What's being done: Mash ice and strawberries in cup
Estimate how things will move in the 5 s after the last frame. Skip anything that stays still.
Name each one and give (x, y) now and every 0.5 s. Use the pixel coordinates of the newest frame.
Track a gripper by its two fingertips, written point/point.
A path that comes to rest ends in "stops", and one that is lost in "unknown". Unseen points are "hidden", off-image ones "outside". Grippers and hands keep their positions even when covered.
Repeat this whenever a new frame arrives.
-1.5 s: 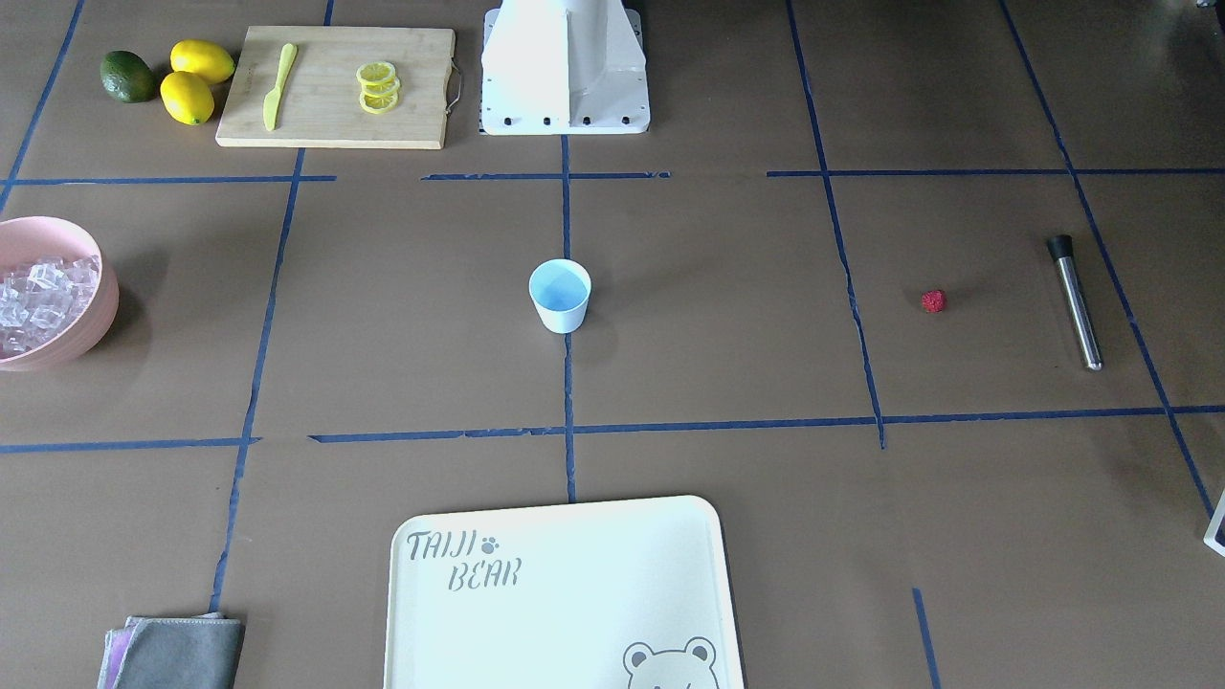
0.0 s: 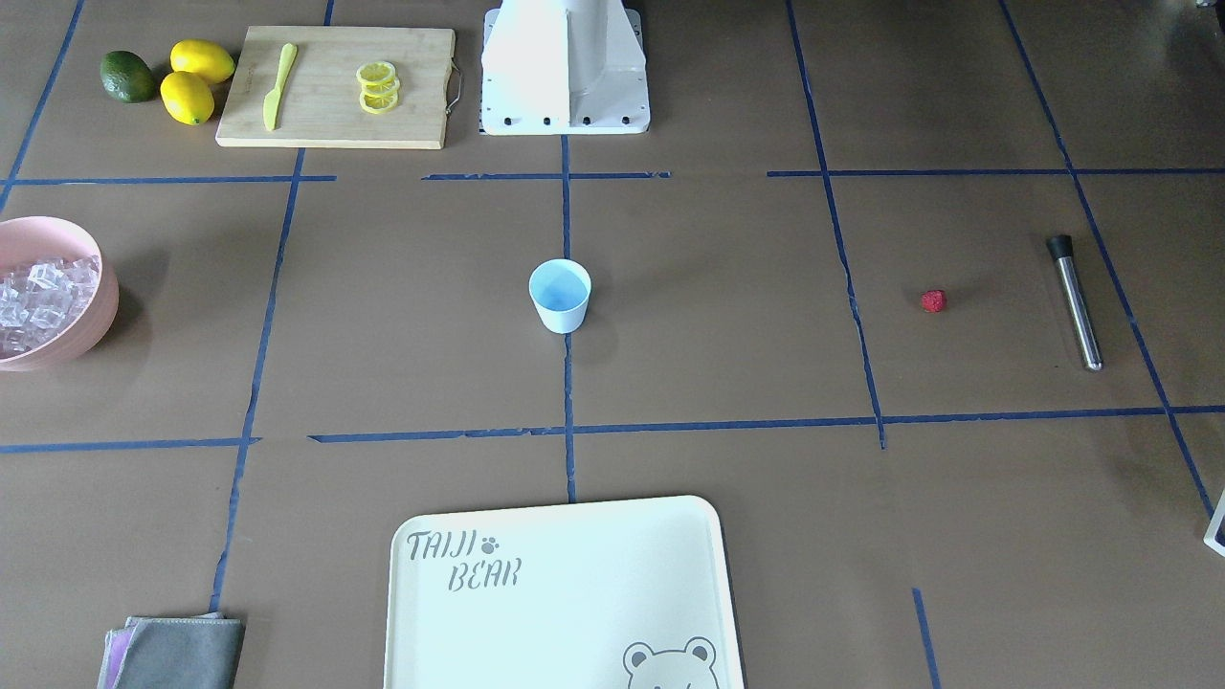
clear ice cube: (44, 278) (44, 278) (44, 278) (44, 278) (44, 278) (44, 278) (44, 278) (37, 271) (28, 264) (19, 256) (150, 257)
robot's right gripper: outside outside outside outside (33, 246)/outside (58, 262)/outside (74, 272)/(12, 271) (83, 274)/(29, 273) (72, 275)/(51, 275) (48, 261)/(32, 261) (54, 251)/(37, 252)

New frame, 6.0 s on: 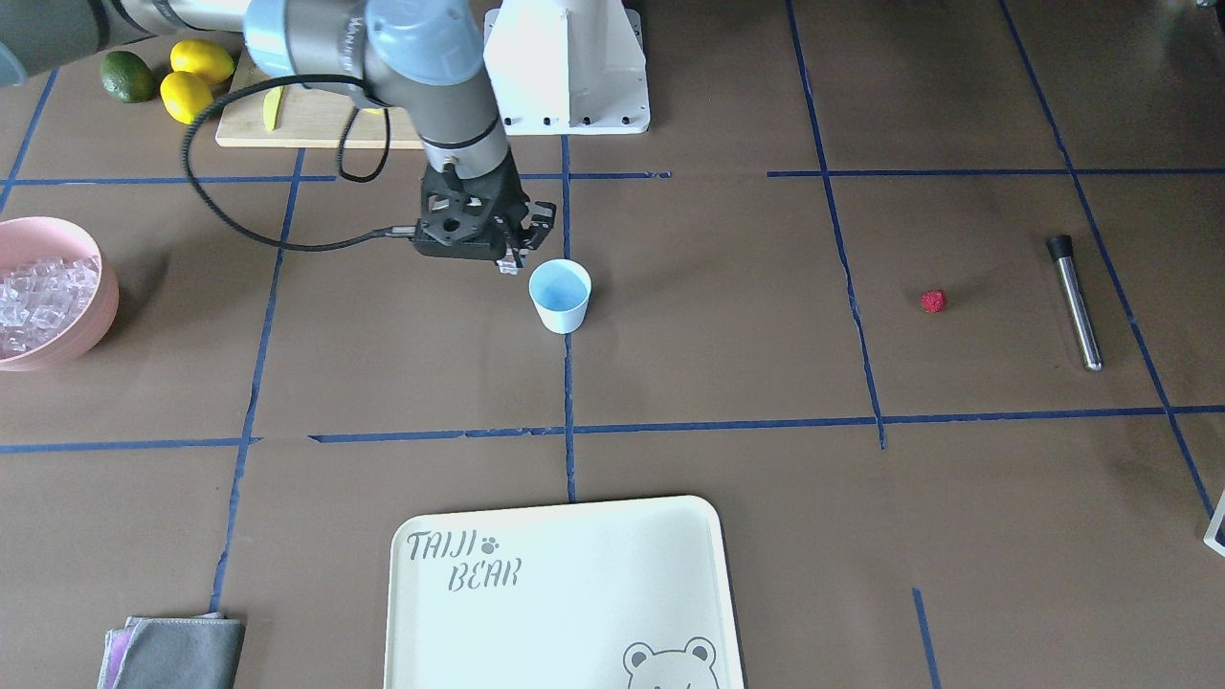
clear ice cube: (509, 264) (548, 264) (557, 269) (561, 277) (561, 293) (559, 302) stops
robot's right gripper: (519, 266)/(502, 264) (566, 268)/(549, 267) (576, 269)/(559, 268) (575, 280)/(558, 278) (580, 282)/(555, 279) (595, 280)/(540, 275) (591, 286)/(534, 280) (543, 287)/(466, 281) (350, 293)/(267, 294) (88, 271)/outside (3, 272)/outside

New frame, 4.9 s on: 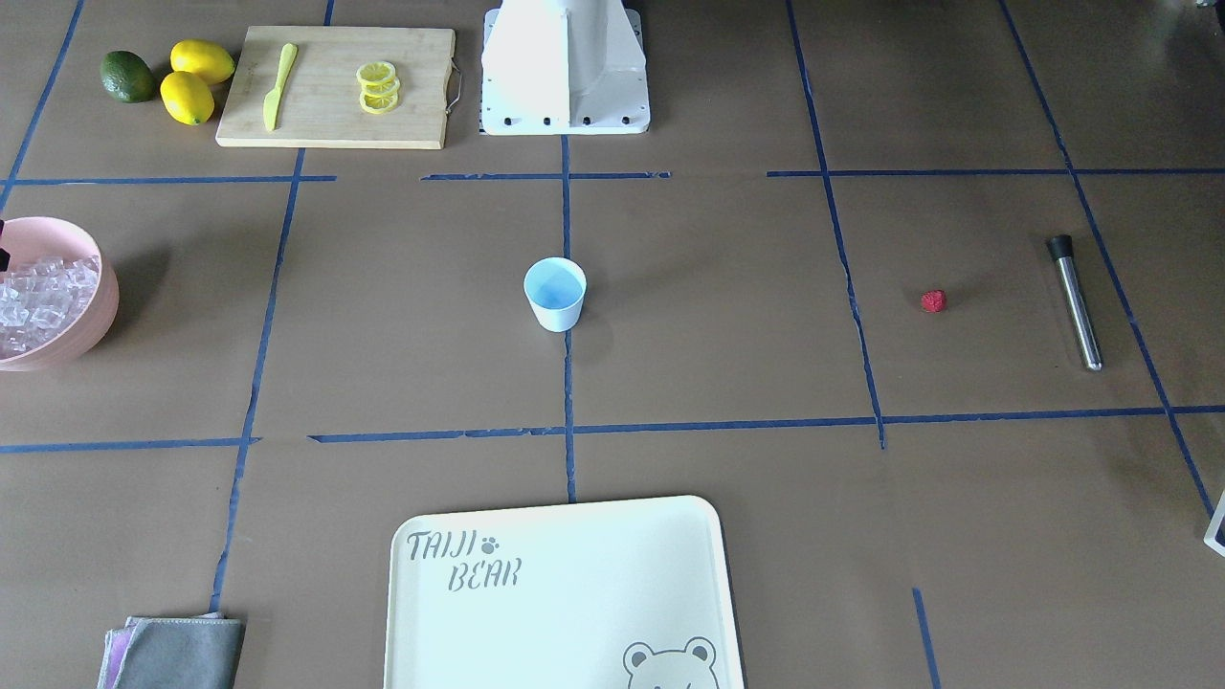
clear ice cube: (17, 295) (17, 295) (17, 295) (17, 295) (17, 295) hidden hidden hidden hidden (484, 256) (506, 263)
robot's right gripper: (7, 265)/outside (10, 293)/outside (40, 286)/outside (40, 289)/outside (39, 292)/outside (32, 295)/outside outside outside (147, 280)/(125, 280) (436, 269)/(416, 267) (556, 266)/(538, 264)

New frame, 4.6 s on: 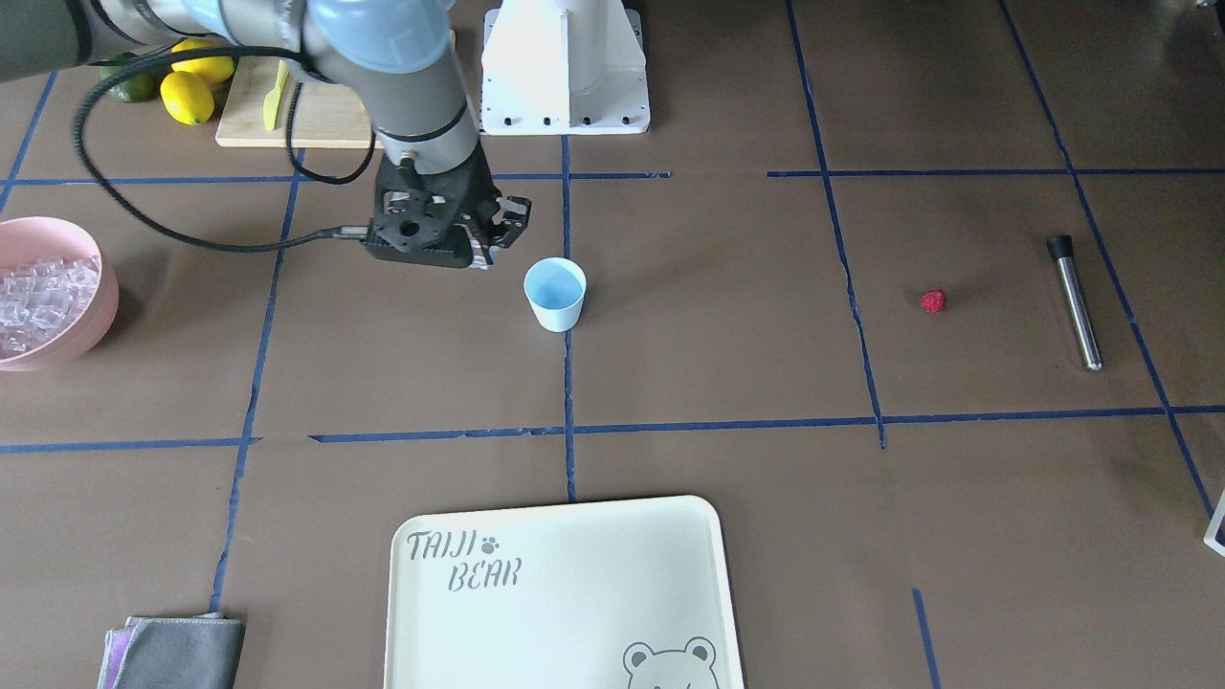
clear ice cube: (484, 256) (513, 265) (542, 273) (557, 278) (557, 280) (557, 281) (556, 292) (555, 302) stops
robot's right gripper: (483, 262)/(463, 260) (563, 271)/(545, 268) (567, 277)/(550, 274) (566, 280)/(549, 277) (566, 279)/(545, 276) (575, 280)/(545, 276) (585, 281)/(537, 274) (598, 279)/(525, 269) (472, 284)/(394, 277) (208, 276)/(121, 276) (92, 263)/(5, 265)

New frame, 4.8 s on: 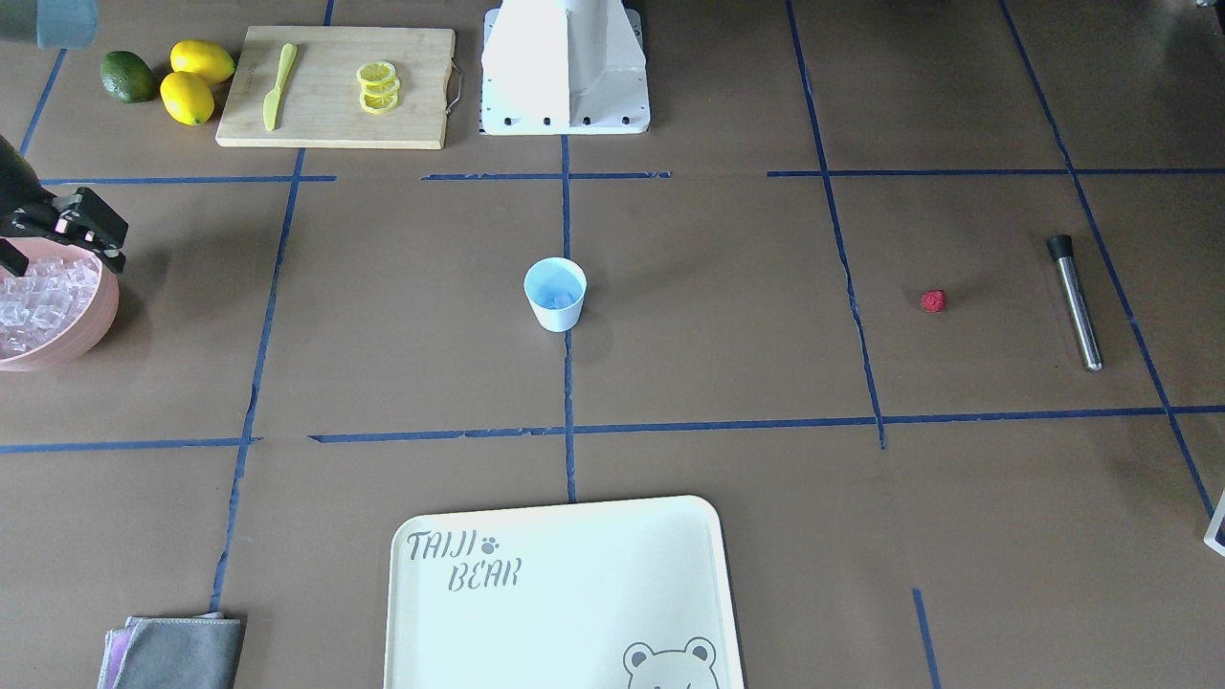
clear ice cube: (33, 312) (33, 312) (33, 312) (33, 312) (33, 312) (33, 312) (33, 312) hidden hidden (237, 284) (351, 280)
robot's right gripper: (122, 268)/(34, 270) (76, 272)/outside (46, 290)/outside (40, 304)/outside (44, 311)/outside (58, 306)/outside (51, 309)/outside (7, 313)/outside (17, 283)/outside (313, 281)/(294, 280) (520, 264)/(503, 263)

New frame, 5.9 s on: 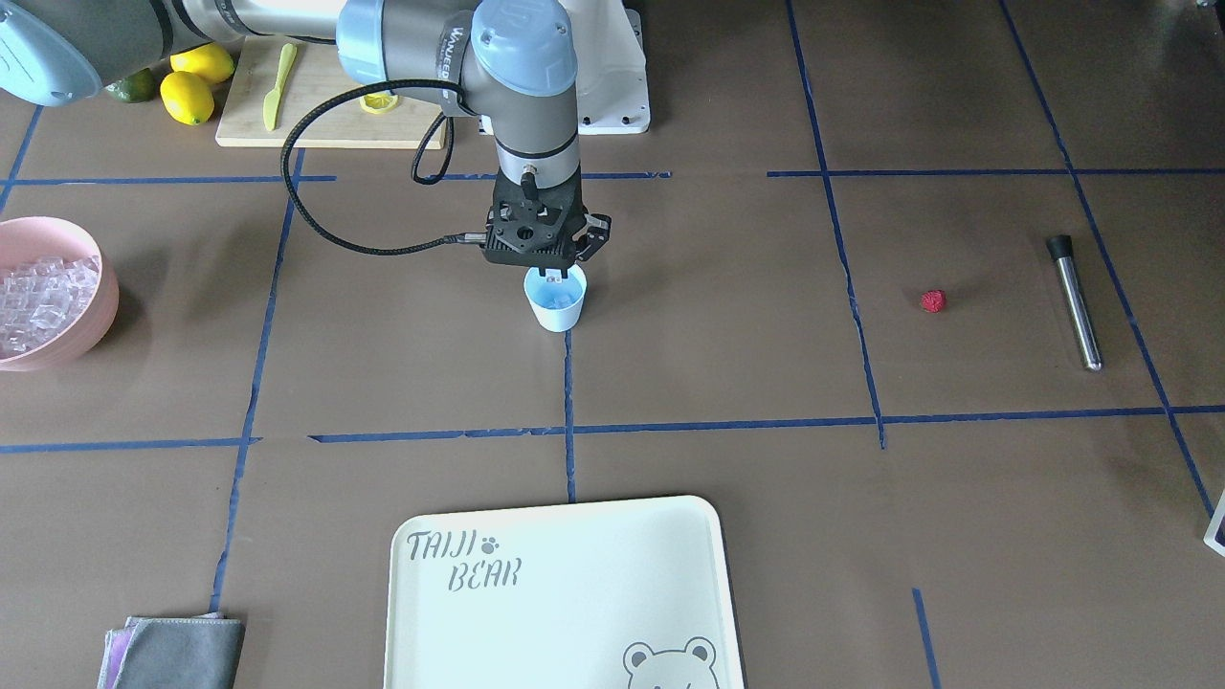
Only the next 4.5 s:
robot's left gripper: outside outside outside outside outside outside/(1158, 248) (1078, 250)/(1012, 251) (996, 283)/(937, 287) (978, 292)/(919, 297) (968, 296)/(911, 302)
robot's right gripper: (567, 277)/(549, 275) (564, 282)/(547, 280) (566, 282)/(544, 279) (588, 279)/(520, 271) (593, 276)/(521, 268) (590, 272)/(516, 266) (553, 283)/(476, 277) (451, 279)/(372, 280) (257, 300)/(168, 308) (72, 322)/outside

